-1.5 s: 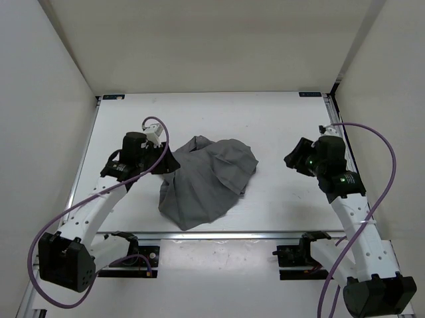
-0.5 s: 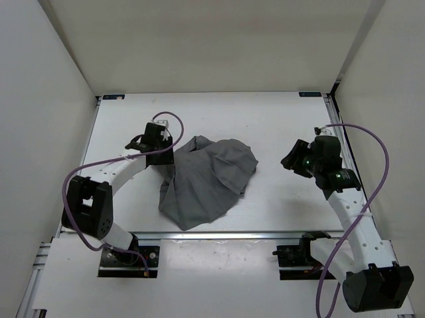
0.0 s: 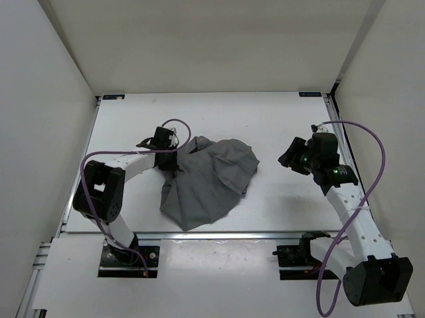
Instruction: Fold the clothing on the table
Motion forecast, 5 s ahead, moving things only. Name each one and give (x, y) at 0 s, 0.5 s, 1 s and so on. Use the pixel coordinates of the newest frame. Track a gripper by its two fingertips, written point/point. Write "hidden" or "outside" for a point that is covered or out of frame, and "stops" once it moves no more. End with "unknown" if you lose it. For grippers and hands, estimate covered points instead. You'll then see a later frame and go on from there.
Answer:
grey pleated skirt: (207, 180) (214, 183) (221, 185) (224, 186) (224, 186) (224, 186) (228, 186) (228, 185) (228, 185) stops
robot's left gripper: (176, 168)/(176, 168) (235, 105)/(235, 105) (177, 188)/(178, 188) (176, 181)/(178, 181) (176, 180)/(178, 179) (176, 180)/(178, 179) (180, 179)/(189, 176) (184, 171)/(196, 173) (181, 178)/(191, 181) (190, 178)/(198, 181) (195, 179)/(195, 179)
robot's right gripper: (280, 158)/(290, 163) (279, 155)/(290, 159) (284, 154)/(294, 158) (251, 164)/(261, 165) (232, 185)/(243, 178) (244, 202)/(249, 197) (247, 156)/(247, 156) (240, 158)/(240, 158) stops

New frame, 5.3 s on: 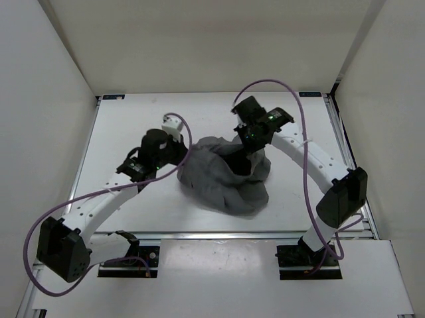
grey pleated skirt: (226, 174) (229, 168) (231, 162) (228, 162) (225, 161) (222, 161) (222, 161) (224, 161) (230, 149) (224, 140) (218, 157)
robot's left gripper: (190, 152)/(190, 152) (188, 137)/(188, 137) (186, 164)/(186, 164) (178, 159)/(178, 159) (179, 161)/(179, 161) (178, 161)/(178, 161) (176, 163)/(176, 163) (174, 164)/(174, 164) (177, 132)/(177, 132) (174, 88)/(174, 88) (175, 106)/(175, 106)
robot's right gripper: (251, 150)/(251, 150) (286, 139)/(286, 139) (277, 164)/(281, 165) (271, 163)/(285, 162) (259, 163)/(269, 161) (257, 156)/(258, 156) (252, 164)/(257, 163) (255, 157)/(255, 157) (270, 138)/(270, 138) (282, 100)/(282, 100) (282, 132)/(282, 132)

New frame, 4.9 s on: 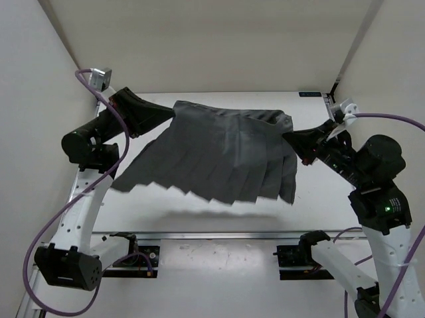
grey pleated skirt: (216, 154) (228, 174) (234, 175) (229, 164) (226, 181) (228, 168) (229, 173) (228, 185) stops
robot's left gripper: (174, 110)/(174, 110) (187, 133)/(187, 133) (190, 120)/(190, 120) (185, 135)/(185, 135) (180, 138)/(180, 138) (185, 120)/(185, 120) (178, 146)/(178, 146) (176, 182)/(177, 181) (177, 170)/(179, 169) (177, 177)/(177, 176) (176, 182)/(176, 182)
robot's right gripper: (284, 131)/(284, 131) (272, 142)/(272, 142) (276, 132)/(276, 132) (272, 136)/(272, 136) (271, 155)/(271, 155) (273, 133)/(273, 133) (271, 158)/(271, 158) (274, 175)/(282, 176) (271, 168)/(279, 171) (278, 174)/(286, 177) (278, 176)/(284, 179)

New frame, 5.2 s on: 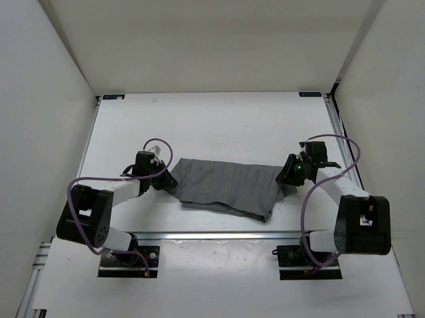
grey pleated skirt: (228, 187) (230, 185) (235, 175) (230, 169) (225, 163) (221, 160) (221, 164) (227, 172) (227, 172) (227, 172) (231, 176)
robot's left gripper: (176, 182)/(176, 182) (176, 183)/(176, 183) (175, 184)/(175, 184) (172, 184)/(172, 184) (171, 184)/(171, 184) (194, 162)/(194, 162) (195, 165)/(195, 165) (186, 138)/(187, 138) (173, 142)/(174, 140) (172, 146)/(175, 144) (178, 176)/(181, 175)
robot's right gripper: (277, 178)/(282, 181) (278, 169)/(278, 169) (279, 146)/(279, 146) (265, 109)/(265, 109) (258, 108)/(261, 111) (261, 129)/(262, 129) (259, 160)/(259, 160) (266, 165)/(268, 166) (257, 179)/(259, 180) (259, 191)/(261, 192) (259, 169)/(260, 170)

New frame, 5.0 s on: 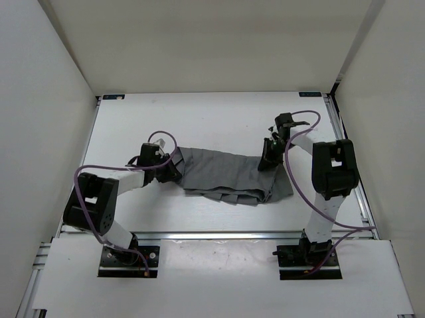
grey pleated skirt: (231, 176) (227, 177) (226, 177) (227, 177) (237, 180) (244, 182) (219, 172) (222, 173) (221, 170) (221, 168) (224, 166)
robot's left gripper: (178, 177)/(181, 175) (166, 154)/(177, 148) (154, 157)/(166, 152) (174, 167)/(184, 163) (191, 174)/(199, 172) (196, 175)/(196, 175) (175, 161)/(175, 161) (176, 162)/(176, 162) (173, 160)/(174, 160) (188, 143)/(188, 143) (197, 135)/(197, 135)
robot's right gripper: (259, 169)/(260, 170) (255, 162)/(257, 162) (263, 171)/(265, 172) (269, 172)/(271, 173) (265, 181)/(267, 182) (272, 178)/(274, 179) (251, 167)/(253, 167) (224, 171)/(225, 171) (219, 182)/(219, 182) (213, 184)/(214, 184) (198, 178)/(198, 178)

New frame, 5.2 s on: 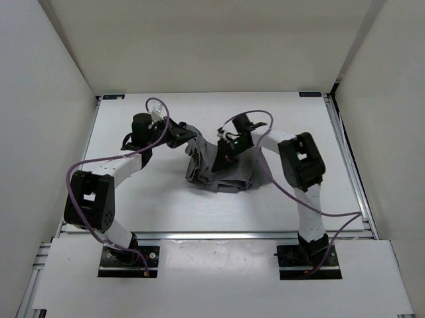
grey pleated skirt: (226, 165) (224, 165) (220, 166) (217, 167) (219, 166) (222, 165) (231, 163) (241, 162) (243, 162) stops
robot's left gripper: (196, 135)/(196, 134) (195, 134)/(195, 134) (202, 133)/(202, 133) (223, 151)/(223, 150) (225, 165)/(225, 165) (239, 157)/(242, 152) (225, 125)/(226, 120) (222, 153)/(226, 151) (221, 164)/(226, 162) (220, 163)/(225, 161) (213, 143)/(216, 140)
robot's right gripper: (212, 171)/(212, 171) (244, 165)/(244, 165) (234, 176)/(234, 176) (223, 179)/(223, 179) (226, 173)/(226, 173) (226, 172)/(226, 173) (248, 167)/(248, 167) (269, 148)/(269, 148) (265, 146)/(265, 146) (272, 155)/(273, 155) (271, 161)/(272, 162)

